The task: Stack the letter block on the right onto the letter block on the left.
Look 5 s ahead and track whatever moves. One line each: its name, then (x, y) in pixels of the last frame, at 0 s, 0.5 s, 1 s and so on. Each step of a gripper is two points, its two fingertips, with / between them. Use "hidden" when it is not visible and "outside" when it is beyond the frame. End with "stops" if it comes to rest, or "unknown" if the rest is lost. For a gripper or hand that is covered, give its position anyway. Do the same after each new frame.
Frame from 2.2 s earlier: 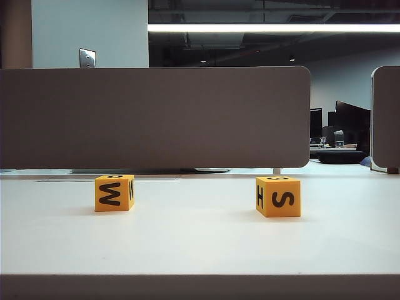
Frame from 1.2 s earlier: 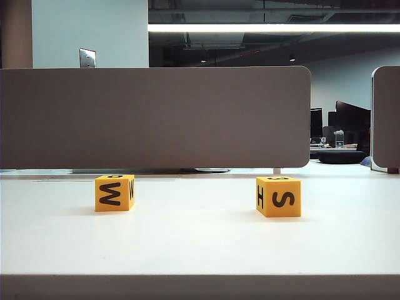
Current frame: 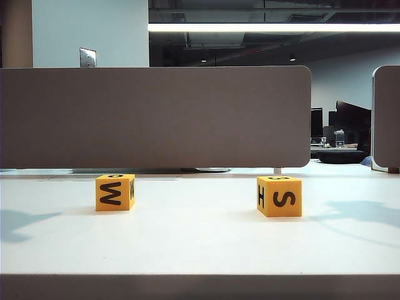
yellow letter block with S and H: (278, 197) (278, 197) (278, 197) (278, 197) (279, 197) (278, 193) (239, 152) (177, 126) (139, 143) (124, 154) (119, 159)
robot's left gripper: outside outside (56, 4)/(56, 4) outside outside outside outside outside outside stops
robot's right gripper: outside (288, 76)/(326, 78) (266, 115)/(315, 120) (259, 159)/(308, 162) (257, 188)/(308, 191) (266, 191)/(298, 192) (245, 163)/(270, 166) (150, 111)/(170, 113) (113, 138)/(133, 135) (113, 150)/(135, 150) (104, 147)/(132, 148)

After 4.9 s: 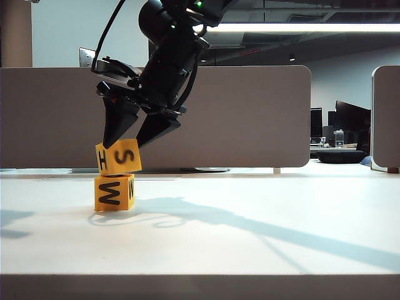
robot's right gripper: (104, 148)/(133, 149) (127, 91)/(158, 90) (214, 3)/(215, 3) outside (364, 58)/(369, 58) (382, 106)/(388, 106) outside outside stops

